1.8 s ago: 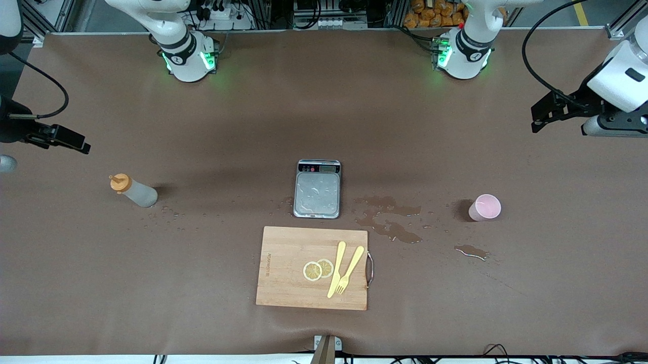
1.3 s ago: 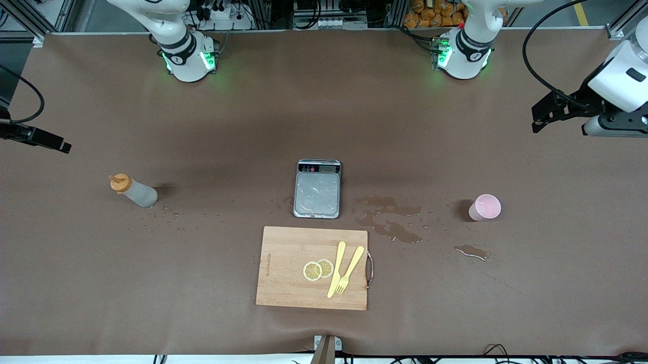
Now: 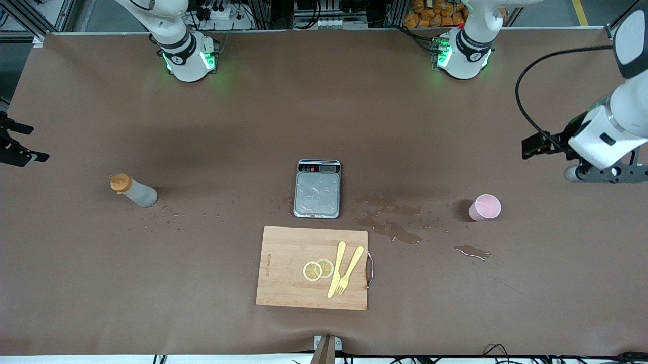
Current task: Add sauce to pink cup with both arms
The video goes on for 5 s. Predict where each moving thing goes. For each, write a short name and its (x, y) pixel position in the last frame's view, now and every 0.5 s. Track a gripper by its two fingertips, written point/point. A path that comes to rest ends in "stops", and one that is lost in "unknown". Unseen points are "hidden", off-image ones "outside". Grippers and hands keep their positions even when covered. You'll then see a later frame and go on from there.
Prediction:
pink cup: (485, 207) (485, 207) (485, 207) (485, 207) (485, 207) (485, 207) (485, 207) (486, 205) (480, 212) (461, 215) (406, 203)
robot's left gripper: (525, 155)/(565, 156) (526, 171)/(563, 170) (519, 189)/(554, 187) (505, 203)/(536, 201) (495, 203)/(524, 201) (491, 206)/(519, 206) (487, 206)/(511, 205) (494, 206)/(497, 206) (486, 214)/(487, 214) (472, 214)/(473, 214) (419, 204)/(421, 204)
robot's right gripper: (33, 132)/(47, 157) (43, 139)/(48, 166) (59, 149)/(59, 176) (76, 156)/(73, 183) (95, 162)/(91, 188) (108, 166)/(104, 192) (118, 173)/(113, 198) (122, 177)/(116, 202) (129, 181)/(123, 207) (139, 183)/(135, 208) (143, 187)/(141, 204)

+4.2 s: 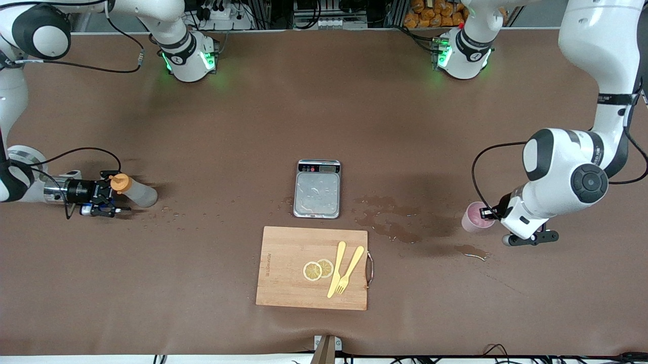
squeeze bottle with orange cap: (135, 191) (135, 191) (135, 194) (133, 201) (133, 207) (133, 211) (146, 213) (159, 215) (179, 217) (209, 216) (237, 208)
pink cup: (478, 216) (446, 213) (372, 194) (323, 182) (315, 185) (313, 190) stops
robot's left gripper: (485, 217)/(487, 217) (453, 212)/(454, 212) (381, 191)/(383, 190) (329, 176)/(330, 175) (320, 182)/(321, 182) (313, 187)/(325, 182) (309, 188)/(337, 181) (353, 193)/(386, 188) (431, 192)/(467, 191) (475, 158)/(514, 160) (530, 135)/(574, 139)
robot's right gripper: (135, 182)/(130, 208) (141, 183)/(137, 208) (143, 189)/(140, 204) (141, 198)/(139, 209) (139, 203)/(137, 216) (140, 205)/(140, 219) (142, 206)/(143, 220) (156, 207)/(158, 222) (178, 209)/(179, 224) (207, 207)/(207, 221) (225, 200)/(224, 213)

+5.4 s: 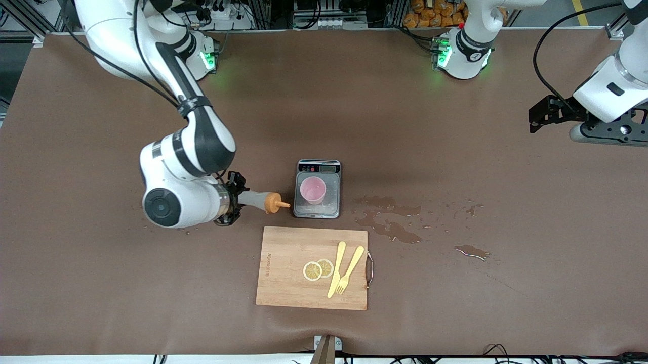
squeeze bottle with orange cap: (258, 200) (269, 187) (267, 179) (267, 177) (268, 178) (269, 179) (268, 180) (256, 181) (243, 183) (212, 181) (173, 178)
robot's left gripper: (532, 129)/(576, 133) (520, 119)/(564, 119) (527, 116)/(571, 115) (526, 117)/(570, 116) (522, 116)/(565, 116) (522, 116)/(565, 115) (520, 115)/(563, 116) stops
robot's right gripper: (247, 189)/(245, 202) (252, 176)/(250, 189) (250, 166)/(248, 179) (248, 164)/(245, 176) (248, 162)/(246, 175) (250, 164)/(247, 177) (252, 167)/(249, 179) (250, 169)/(247, 181) (233, 171)/(231, 184) (204, 174)/(203, 188) (163, 174)/(166, 189)

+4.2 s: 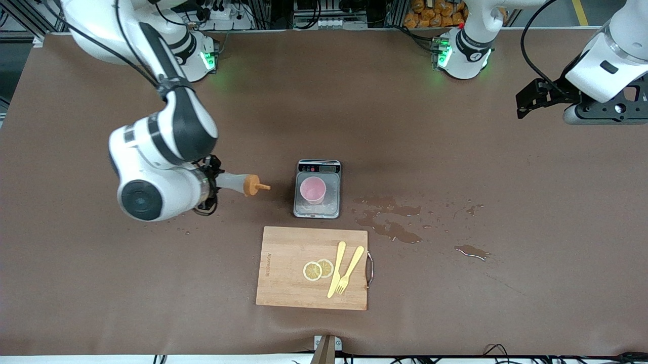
squeeze bottle with orange cap: (239, 183) (199, 180) (160, 177) (121, 174) (115, 172) (126, 177) (133, 181) stops
robot's right gripper: (221, 171)/(220, 184) (190, 174)/(191, 189) (153, 173)/(157, 188) (123, 168)/(127, 182) (121, 169)/(124, 181) (133, 174)/(134, 185) (139, 177)/(141, 188) (140, 177)/(141, 187) (130, 174)/(132, 197) (94, 170)/(99, 194) (75, 165)/(87, 187)

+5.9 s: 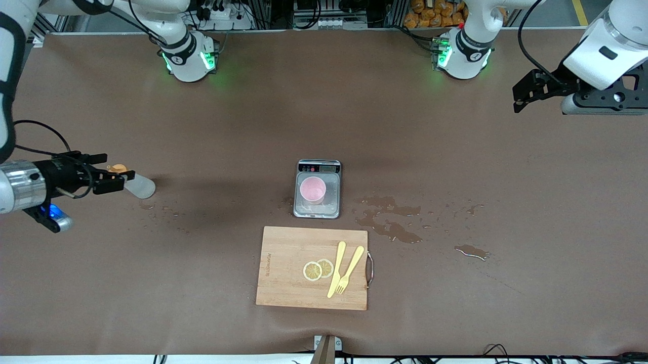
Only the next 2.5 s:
robot's right gripper: (108, 157)/(134, 173) (97, 146)/(130, 160) (72, 126)/(106, 133) (62, 126)/(97, 133) (49, 132)/(85, 139) (43, 133)/(80, 141)

